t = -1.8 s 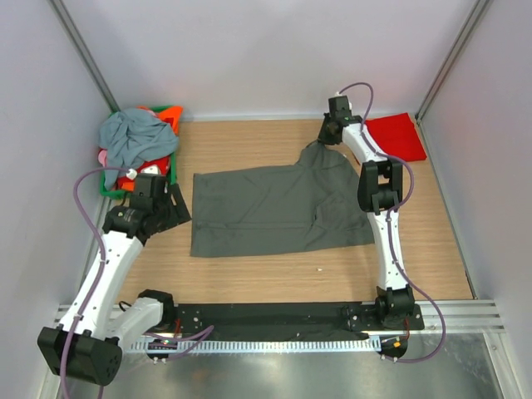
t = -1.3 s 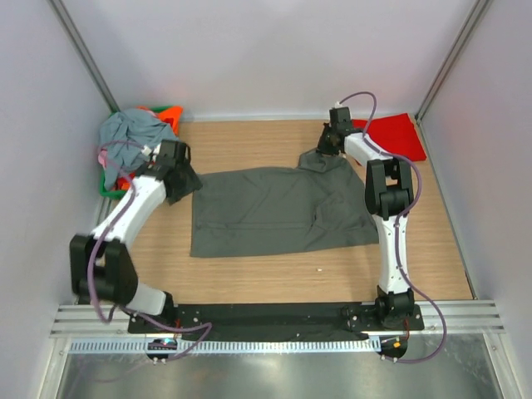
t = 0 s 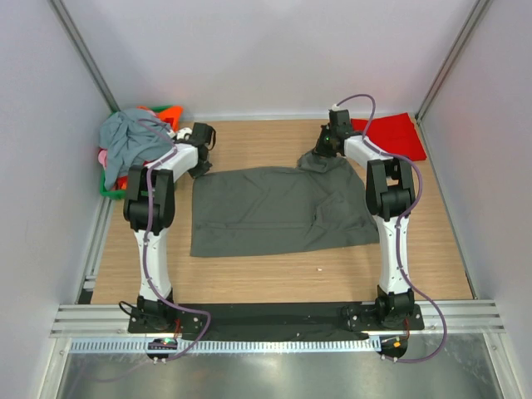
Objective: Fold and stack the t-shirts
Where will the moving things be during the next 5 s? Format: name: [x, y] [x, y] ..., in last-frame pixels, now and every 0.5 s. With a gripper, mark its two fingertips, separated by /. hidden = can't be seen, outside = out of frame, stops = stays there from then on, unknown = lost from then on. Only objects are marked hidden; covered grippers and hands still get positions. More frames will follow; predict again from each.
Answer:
dark grey t-shirt: [285, 208] [285, 209] [285, 210] [284, 216] [284, 218] [283, 220] [283, 220] [278, 215] [273, 216] [273, 223] [274, 223]
robot's left gripper: [196, 175]/[199, 174] [199, 175]/[199, 175] [197, 175]/[198, 175] [194, 181]/[194, 181] [193, 188]/[193, 188] [174, 200]/[193, 193] [185, 200]/[202, 193] [210, 214]/[223, 210] [234, 257]/[249, 254] [272, 269]/[297, 268] [211, 245]/[241, 244]
robot's right gripper: [314, 153]/[314, 153] [314, 155]/[314, 155] [327, 156]/[327, 156] [342, 172]/[342, 172] [353, 180]/[353, 180] [357, 201]/[380, 209] [342, 205]/[360, 212] [329, 210]/[347, 216] [279, 153]/[295, 157] [262, 154]/[279, 155] [261, 145]/[279, 145]

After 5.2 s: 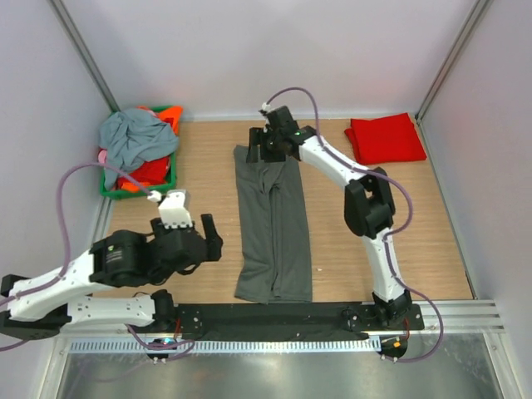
dark grey t-shirt: [274, 223] [274, 220] [274, 212] [275, 204] stops
robot's left gripper: [189, 241]/[221, 240] [169, 242]/[202, 243] [177, 241]/[210, 244] [175, 241]/[208, 243] [192, 254]/[222, 254] [218, 274]/[246, 271] [222, 271]/[247, 262] [234, 273]/[251, 265] [240, 274]/[248, 270] [244, 275]/[245, 275] [246, 275]/[246, 275]
robot's right gripper: [248, 161]/[266, 160] [256, 164]/[273, 164] [258, 146]/[277, 148] [256, 123]/[279, 128] [316, 181]/[339, 191] [318, 270]/[338, 279] [303, 268]/[320, 276] [304, 269]/[314, 274] [307, 271]/[311, 273] [311, 275]/[311, 275] [311, 272]/[311, 272]

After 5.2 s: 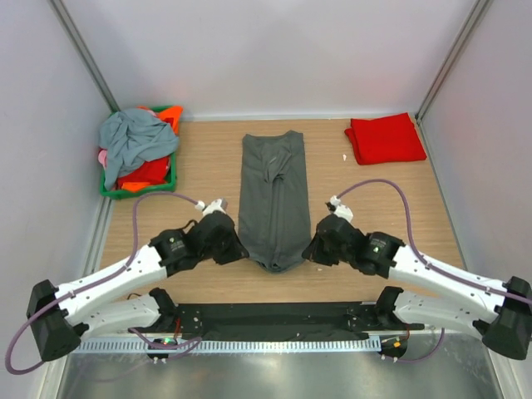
dark grey t-shirt: [274, 201] [274, 189] [274, 186] [274, 185] [274, 185] [274, 185] [275, 183] [275, 180] stops
robot's left gripper: [246, 253]/[247, 252] [250, 218]/[251, 218] [244, 196]/[245, 196] [246, 191]/[247, 191] [225, 171]/[243, 166] [236, 201]/[243, 199] [248, 200]/[253, 199] [243, 172]/[252, 170] [222, 196]/[240, 191] [223, 220]/[241, 213] [228, 217]/[241, 212]
robot's right gripper: [305, 254]/[305, 254] [306, 211]/[306, 211] [306, 192]/[306, 192] [305, 188]/[305, 188] [310, 157]/[327, 163] [293, 200]/[298, 200] [286, 197]/[290, 197] [291, 165]/[297, 165] [300, 191]/[319, 194] [299, 223]/[317, 229] [295, 220]/[309, 225]

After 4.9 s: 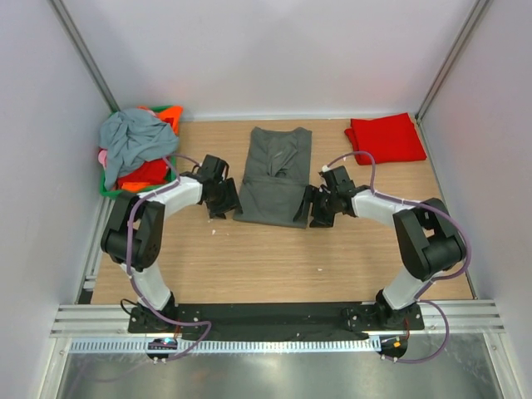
dark grey t-shirt: [276, 178] [277, 178] [271, 194] [274, 214] [276, 217] [279, 221] [284, 229] [284, 229] [284, 230] [284, 229] [279, 221]
robot's left gripper: [227, 217]/[241, 211] [240, 218]/[240, 218] [241, 240]/[241, 240] [237, 258]/[238, 258] [228, 228]/[229, 227] [229, 262]/[242, 259] [257, 283]/[269, 281] [257, 288]/[269, 287] [259, 289]/[268, 288] [261, 286]/[261, 286] [241, 258]/[241, 258]
robot's right gripper: [295, 220]/[310, 225] [299, 226]/[302, 227] [308, 237]/[309, 237] [310, 255]/[310, 255] [310, 234]/[311, 234] [313, 236]/[314, 237] [326, 267]/[327, 267] [326, 266]/[327, 266] [326, 267]/[327, 267] [325, 267]/[326, 267] [316, 253]/[317, 253]

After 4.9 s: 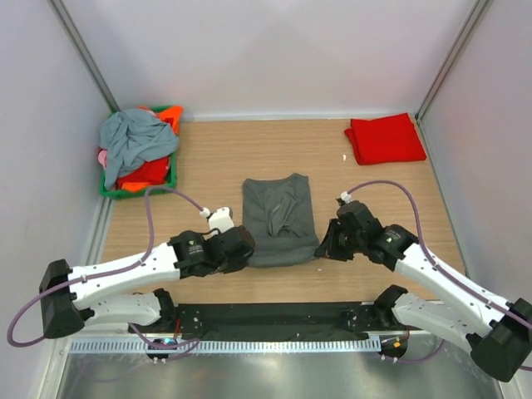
dark grey t-shirt: [279, 222] [274, 209] [275, 206] [275, 197] [276, 195] [276, 195] [274, 195] [276, 192] [313, 164] [339, 150] [357, 136]
robot's left gripper: [243, 260]/[243, 260] [229, 216]/[229, 216] [238, 192]/[238, 192] [236, 161]/[251, 156] [221, 173]/[243, 164] [223, 200]/[243, 192] [208, 209]/[229, 202] [186, 230]/[209, 222] [178, 228]/[202, 221] stops
robot's right gripper: [317, 254]/[318, 254] [303, 211]/[304, 211] [312, 200]/[313, 200] [298, 158]/[318, 165] [309, 173]/[333, 182] [302, 187]/[322, 196] [296, 182]/[300, 185] [297, 180]/[298, 180] [327, 143]/[328, 144] [354, 123]/[354, 123] [368, 106]/[368, 106]

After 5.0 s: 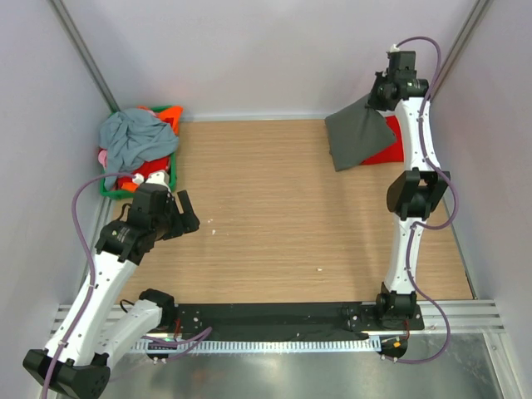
dark grey t-shirt: [358, 135] [371, 127] [382, 123] [384, 130] [385, 137] stops
robot's right gripper: [369, 105]/[369, 105] [385, 99]/[386, 99] [397, 95]/[397, 95] [400, 111]/[400, 111] [402, 112]/[418, 121] [420, 121]/[439, 137] [412, 155]/[418, 171] [406, 157]/[413, 173] [410, 161]/[410, 163] [419, 151]/[419, 151] [422, 163]/[433, 179]

